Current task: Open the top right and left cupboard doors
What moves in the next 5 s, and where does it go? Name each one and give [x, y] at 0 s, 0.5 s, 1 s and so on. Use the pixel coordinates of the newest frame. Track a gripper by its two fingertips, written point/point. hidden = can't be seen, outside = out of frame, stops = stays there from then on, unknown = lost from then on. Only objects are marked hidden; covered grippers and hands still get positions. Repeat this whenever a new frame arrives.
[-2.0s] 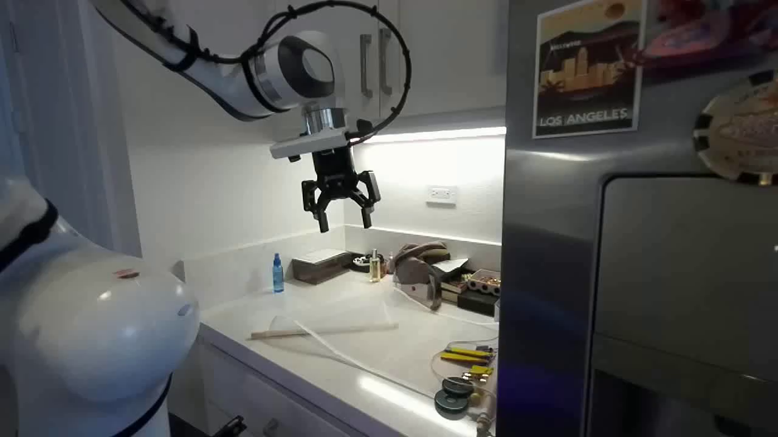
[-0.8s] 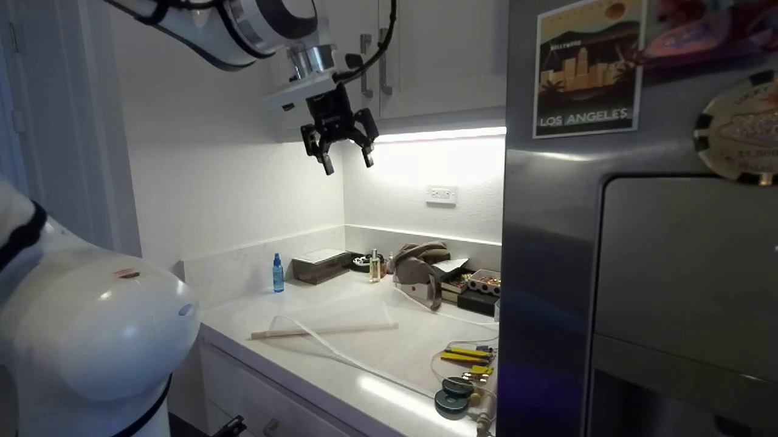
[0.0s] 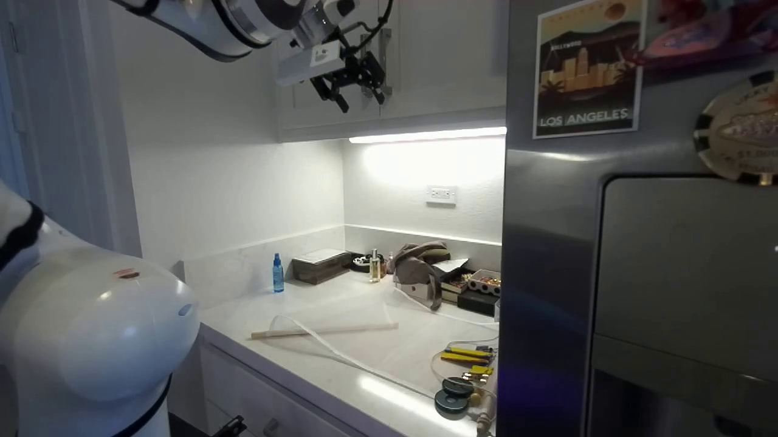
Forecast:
white cupboard door with metal handle: [445, 55] [445, 55] [445, 55] [445, 55] [445, 55] [444, 55] [442, 55] [434, 53] [429, 51] [430, 46] [439, 41]
gripper: [381, 101]/[348, 110] [391, 91]/[360, 99] [393, 75]/[362, 84] [390, 66]/[360, 75] [388, 70]/[375, 74] [389, 71]/[383, 72] [383, 68]/[378, 70] [371, 60]/[365, 61] [366, 47]/[359, 49] [389, 7]/[374, 13] outside/[393, 9]

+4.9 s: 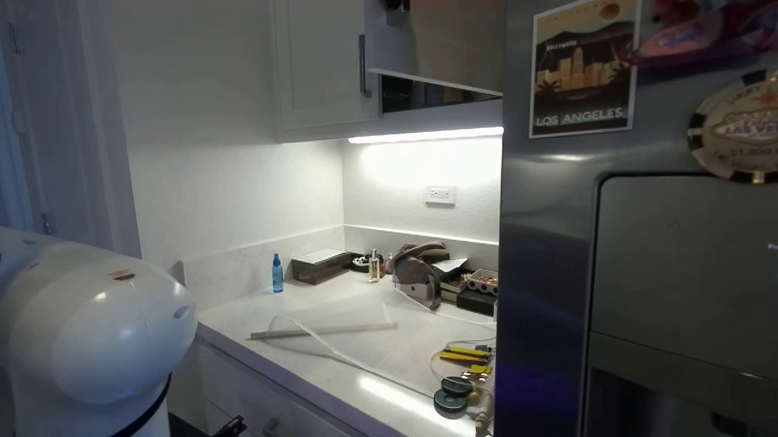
gripper: outside/[398, 3] outside/[371, 23] [408, 7]/[333, 21] outside outside outside outside outside outside [258, 40]/[212, 47] [291, 104]/[258, 114]

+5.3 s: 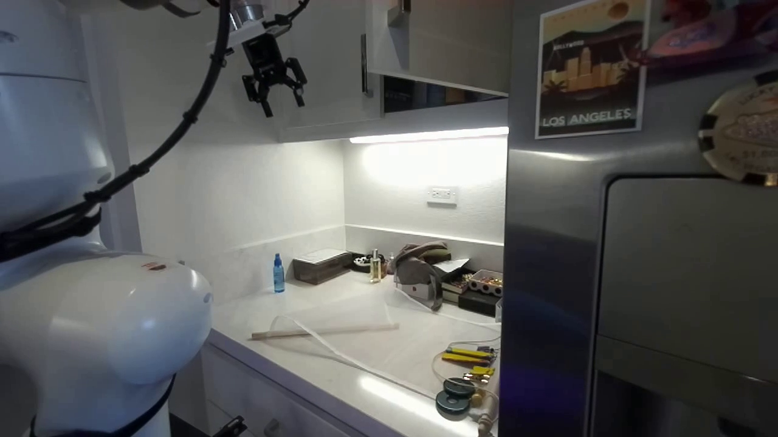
gripper: [300, 107]/[271, 116] [314, 103]/[291, 112] [325, 77]/[306, 87] [339, 40]/[320, 55] [359, 26]/[337, 43] [364, 33]/[339, 45] [368, 49]/[342, 59] [372, 65]/[348, 74] [373, 74]/[361, 79] [372, 75]/[361, 79] [370, 80]/[358, 81]

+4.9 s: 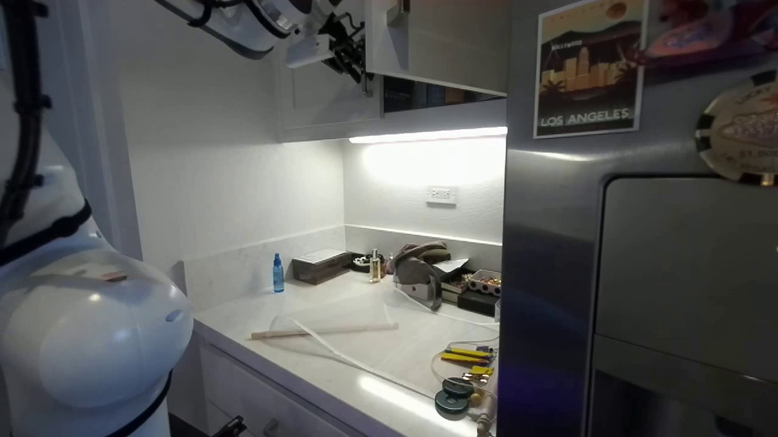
gripper: [371, 77]/[359, 79] [367, 80]/[355, 80] [350, 79]/[336, 76] [322, 77]/[306, 74] [327, 80]/[303, 81] [345, 60]/[315, 72] [368, 63]/[341, 77] [373, 57]/[346, 71] [370, 54]/[352, 64] stops

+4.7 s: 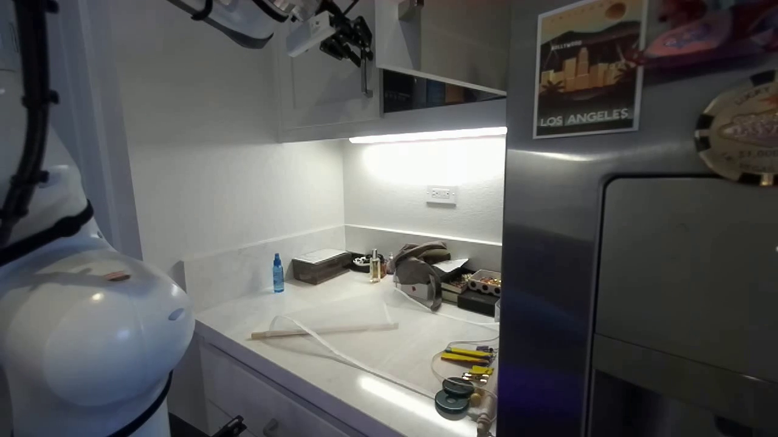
white cupboard door with metal handle: [327, 61] [326, 61] [324, 61] [320, 61] [308, 59] [296, 59] [288, 59] stops
gripper: [371, 57]/[360, 63] [367, 58]/[354, 60] [361, 58]/[347, 57] [348, 55]/[333, 54] [321, 49]/[305, 47] [296, 43]/[279, 41] [277, 38]/[259, 36] [275, 35]/[256, 33] [272, 34]/[253, 32] [266, 32]/[248, 30] [276, 33]/[258, 31]

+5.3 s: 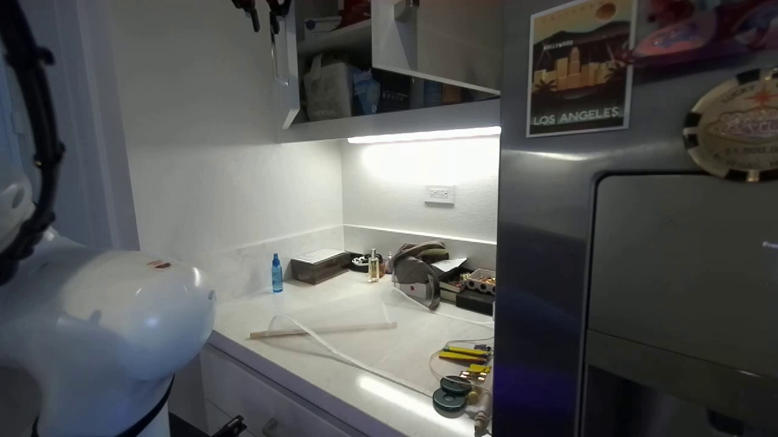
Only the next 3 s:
white cupboard door with metal handle: [288, 59] [279, 59] [253, 58] [237, 59] [228, 60] [222, 60] [215, 61]
gripper: [277, 32]/[259, 30] [265, 31]/[246, 28] [198, 27]/[164, 20] [58, 41]/outside [154, 69]/[101, 69] [231, 75]/[189, 79] [273, 81]/[235, 84]

